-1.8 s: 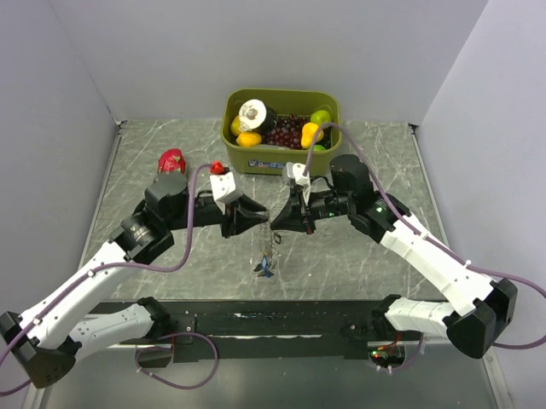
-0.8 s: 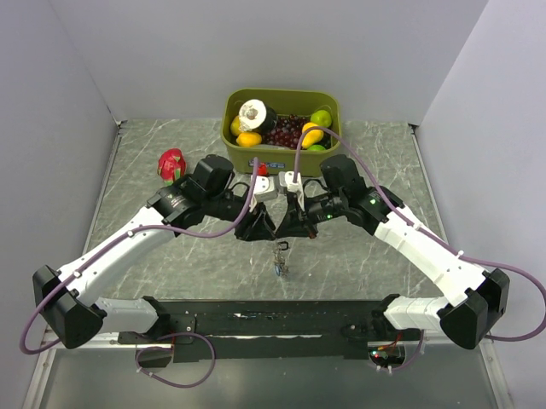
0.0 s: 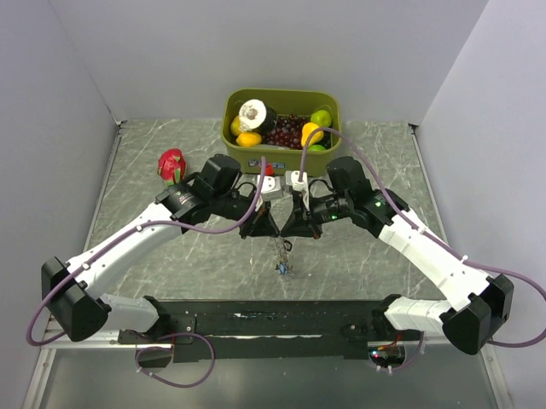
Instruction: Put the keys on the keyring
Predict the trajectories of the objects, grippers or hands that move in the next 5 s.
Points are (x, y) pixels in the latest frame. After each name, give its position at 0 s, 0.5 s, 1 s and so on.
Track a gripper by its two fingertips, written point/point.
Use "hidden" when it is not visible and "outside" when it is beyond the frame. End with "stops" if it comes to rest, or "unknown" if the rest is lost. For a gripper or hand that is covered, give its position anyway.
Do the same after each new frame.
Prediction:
large metal keyring with keys: (281, 245) (284, 242) (283, 250) (283, 236) stops
robot's left gripper: (279, 235)/(279, 235) (282, 234)/(282, 234) (283, 239)/(283, 239) (282, 225)/(282, 225) (280, 222)/(280, 222) (280, 219)/(280, 219) (281, 217)/(281, 217) (281, 217)/(281, 217) (281, 218)/(281, 218) (283, 223)/(283, 223) (283, 224)/(283, 224)
robot's right gripper: (279, 235)/(279, 235) (282, 234)/(282, 234) (279, 236)/(282, 217) (282, 235)/(286, 215) (286, 234)/(289, 220) (293, 237)/(299, 215) (285, 229)/(286, 224) (283, 230)/(283, 230) (286, 237)/(289, 223) (286, 229)/(289, 219) (284, 224)/(284, 224)

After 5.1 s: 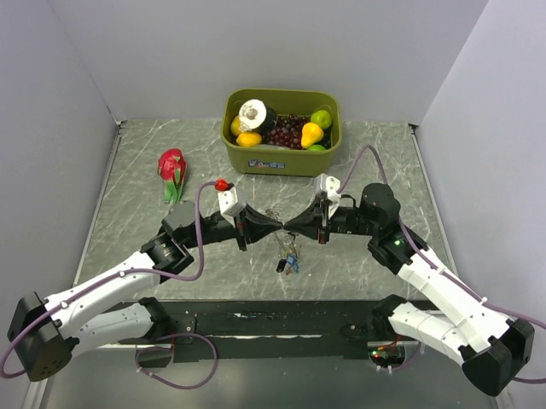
large metal keyring with keys: (282, 234) (284, 241) (286, 246) (288, 248) (290, 245) (291, 237) (289, 227) (286, 225) (286, 227) (291, 227) (303, 215)
robot's left gripper: (282, 224)/(282, 224) (283, 202)/(287, 225) (283, 228)/(283, 239) (286, 227)/(286, 239) (288, 233)/(288, 233) (283, 223)/(283, 223) (281, 217)/(281, 217) (279, 214)/(279, 214) (279, 216)/(279, 216) (289, 216)/(289, 216) (296, 209)/(296, 209)
robot's right gripper: (283, 225)/(283, 225) (283, 230)/(283, 230) (285, 236)/(285, 236) (285, 236)/(285, 236) (287, 234)/(287, 232) (288, 230)/(289, 216) (286, 221)/(287, 217) (285, 221)/(285, 221) (283, 224)/(283, 223) (291, 237)/(302, 211) (296, 238)/(312, 213)

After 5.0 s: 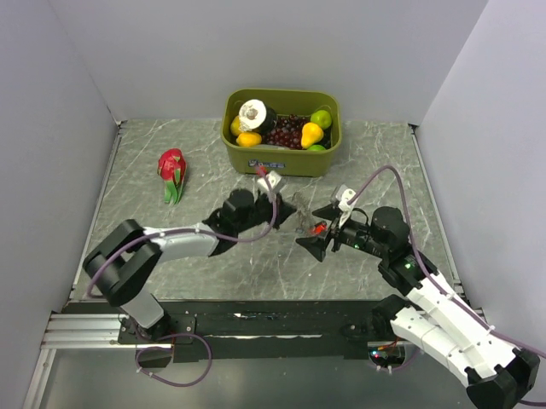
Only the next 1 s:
large metal keyring with keys: (303, 215) (293, 233) (291, 234)
robot's left gripper: (296, 209)/(296, 209) (269, 228)/(285, 239) (250, 208)/(273, 219)

